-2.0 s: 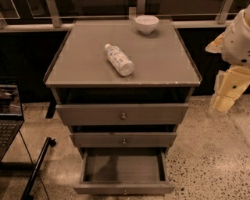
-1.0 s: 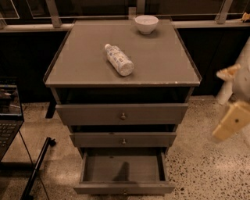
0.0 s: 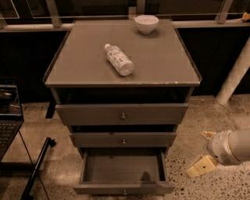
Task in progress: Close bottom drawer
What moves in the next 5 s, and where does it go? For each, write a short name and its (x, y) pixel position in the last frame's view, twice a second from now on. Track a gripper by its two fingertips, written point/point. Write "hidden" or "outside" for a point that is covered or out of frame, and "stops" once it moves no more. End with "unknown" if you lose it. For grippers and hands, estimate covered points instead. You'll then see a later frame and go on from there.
robot gripper with yellow fingers: (187, 175)/(201, 133) (184, 167)/(194, 142) (186, 159)/(189, 149) (185, 159)/(185, 157) (179, 172)/(179, 170) (173, 181)/(174, 179) (170, 184)/(171, 182) (171, 186)/(171, 183) (170, 190)/(170, 188) (166, 193)/(167, 191) (162, 192)/(163, 190)

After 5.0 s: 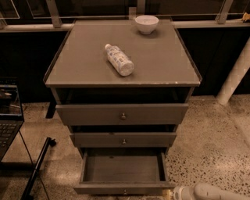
gray wooden drawer with round knob: (125, 171) (125, 171) (125, 170) (125, 167) (125, 165) (125, 163) (125, 160) (125, 157) stops
robot gripper with yellow fingers: (162, 192)/(163, 190) (162, 192)/(163, 190) (159, 189)/(160, 186) (156, 186)/(157, 184) (154, 184)/(155, 181) (152, 180)/(153, 178) (148, 174)/(149, 172) (144, 167)/(144, 165) (141, 163)/(142, 161) (144, 169)/(144, 167) (143, 172)/(144, 170)

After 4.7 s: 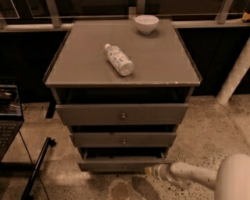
gray wooden drawer with round knob: (125, 156) (125, 156) (125, 156) (125, 154) (125, 152) stops
robot gripper with yellow fingers: (145, 171)/(145, 169) (142, 173)/(143, 171) (141, 170)/(142, 168) (141, 166)/(142, 164) (141, 162)/(141, 161) (140, 161)/(141, 159) (141, 163)/(142, 161) (142, 168)/(143, 166) (142, 172)/(143, 170) (140, 173)/(142, 170) (140, 174)/(141, 169)

